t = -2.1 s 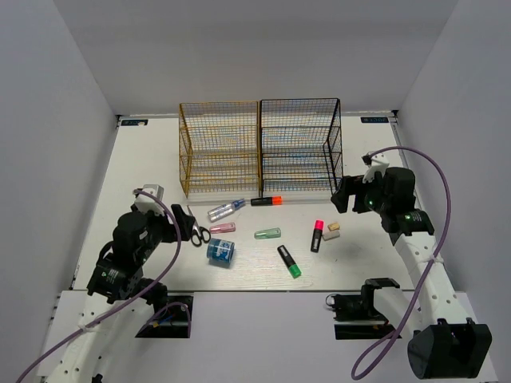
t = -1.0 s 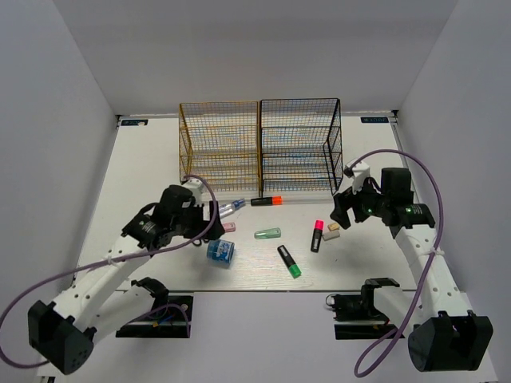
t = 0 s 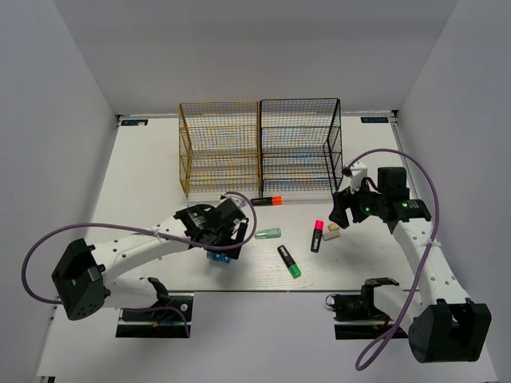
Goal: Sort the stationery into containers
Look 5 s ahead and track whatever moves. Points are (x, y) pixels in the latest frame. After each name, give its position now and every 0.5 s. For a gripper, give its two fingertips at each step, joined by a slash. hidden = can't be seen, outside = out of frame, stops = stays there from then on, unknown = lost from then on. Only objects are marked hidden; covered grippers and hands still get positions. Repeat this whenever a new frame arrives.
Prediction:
blue round container: (220, 251) (220, 251) hidden hidden hidden hidden hidden hidden (225, 144) stops
robot's left gripper: (208, 244)/(234, 252) (208, 250)/(233, 258) (209, 249)/(231, 256) (221, 145)/(246, 144) (218, 122)/(240, 120) (214, 122)/(236, 121) (211, 121)/(233, 121) (210, 122)/(235, 123) (225, 120)/(225, 120) (215, 219)/(215, 219) (217, 220)/(230, 234)
robot's right gripper: (330, 217)/(347, 205) (330, 217)/(346, 206) (333, 215)/(342, 208) (334, 217)/(334, 217) (333, 219)/(334, 218) (332, 220)/(334, 218) (331, 220)/(334, 218) (331, 220)/(334, 218) (333, 219)/(333, 219) (322, 235)/(322, 235) (319, 250)/(319, 237)

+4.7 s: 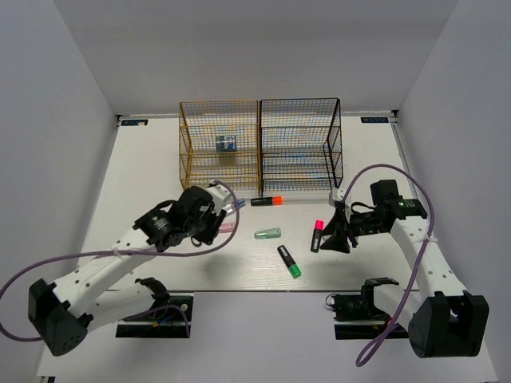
clear bottle with blue cap: (226, 210) hidden (226, 210) hidden hidden hidden hidden hidden hidden (215, 161) (214, 161)
robot's left gripper: (207, 225)/(218, 233) (218, 217)/(231, 232) (221, 200)/(232, 214) (218, 207)/(224, 215) (219, 212)/(224, 219) (224, 199)/(230, 206) (226, 149)/(230, 159) (224, 136)/(227, 146) (218, 127)/(223, 141) (215, 137)/(219, 140) (182, 242)/(188, 239)
robot's right gripper: (319, 246)/(320, 234) (319, 250)/(319, 237) (319, 251)/(319, 237) (319, 251)/(319, 237) (319, 252)/(319, 239) (319, 247)/(319, 247) (320, 244)/(320, 244) (323, 237)/(323, 237) (323, 237)/(323, 237) (319, 244)/(327, 222) (321, 229)/(321, 229)

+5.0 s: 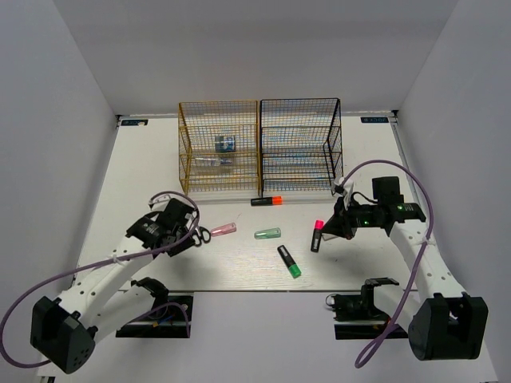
black-handled scissors: (198, 228) (198, 228) (198, 228) (198, 228) (198, 228) (199, 228) (201, 226) (214, 206) (227, 167) (236, 143) (236, 148)
robot's left gripper: (181, 248)/(190, 243) (183, 255)/(195, 246) (186, 249)/(197, 241) (187, 244)/(197, 238) (186, 247)/(195, 241) (192, 243)/(193, 243) (197, 244)/(197, 244) (205, 220)/(206, 220) (221, 180)/(222, 180) (229, 158)/(230, 158) (225, 159)/(226, 159)

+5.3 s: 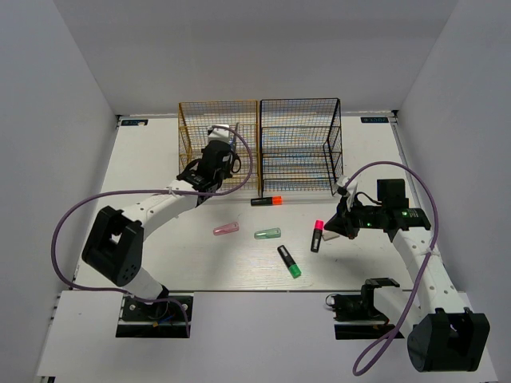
black-handled scissors: (234, 152) (235, 154) (234, 163) (235, 171) stops
pink-capped highlighter: (317, 236) (317, 236) (317, 236) (317, 236) (317, 236) (317, 236) (317, 236) (318, 237) (321, 241) (317, 238) (312, 214)
grey eraser: (331, 235) (331, 235) (331, 235) (331, 235) (331, 235) hidden hidden hidden (344, 243) stops
robot's left gripper: (221, 163)/(222, 163) (218, 162)/(219, 162) (209, 163)/(221, 166) (217, 166)/(217, 166) (203, 229)/(207, 231) (193, 241)/(214, 250) stops
robot's right gripper: (324, 226)/(324, 226) (324, 226)/(324, 226) (324, 227)/(324, 227) (319, 236)/(327, 218) (316, 228)/(314, 217) (330, 245)/(322, 228) (324, 241)/(314, 227) (322, 247)/(312, 236) (322, 249)/(317, 244) (315, 248)/(311, 243) (309, 168)/(310, 162)

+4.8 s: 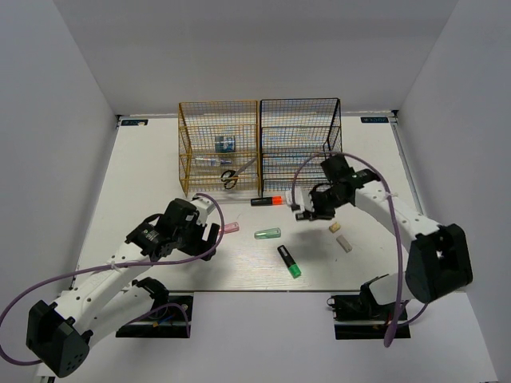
pink-capped highlighter: (312, 214) hidden hidden hidden hidden hidden (307, 150) stops
robot's left gripper: (193, 241)/(214, 251) (193, 242)/(214, 252) (193, 242)/(214, 252) (193, 242)/(214, 252) (193, 243)/(214, 252) (206, 248)/(206, 248) (201, 237)/(221, 246) (197, 236)/(217, 245) stops
robot's right gripper: (309, 219)/(308, 212) (313, 120)/(316, 113) (300, 111)/(300, 105) (300, 110)/(300, 104) (302, 121)/(302, 109) (304, 120)/(304, 119) (301, 239)/(294, 220) (277, 218)/(275, 203) (273, 205)/(273, 200) (271, 202)/(271, 202) (268, 197)/(268, 197)

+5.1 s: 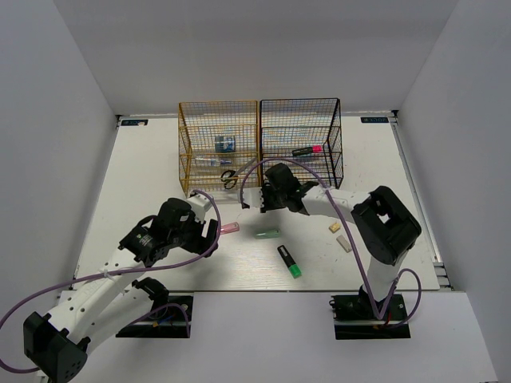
robot's right gripper: (267, 197)/(267, 197) (268, 203)/(268, 203) (266, 204)/(266, 204) (263, 201)/(263, 201) (263, 195)/(263, 195) (265, 200)/(265, 200) (269, 210)/(269, 210) (260, 208)/(260, 195) (265, 222)/(265, 207) (268, 222)/(267, 207) (270, 228)/(269, 222)

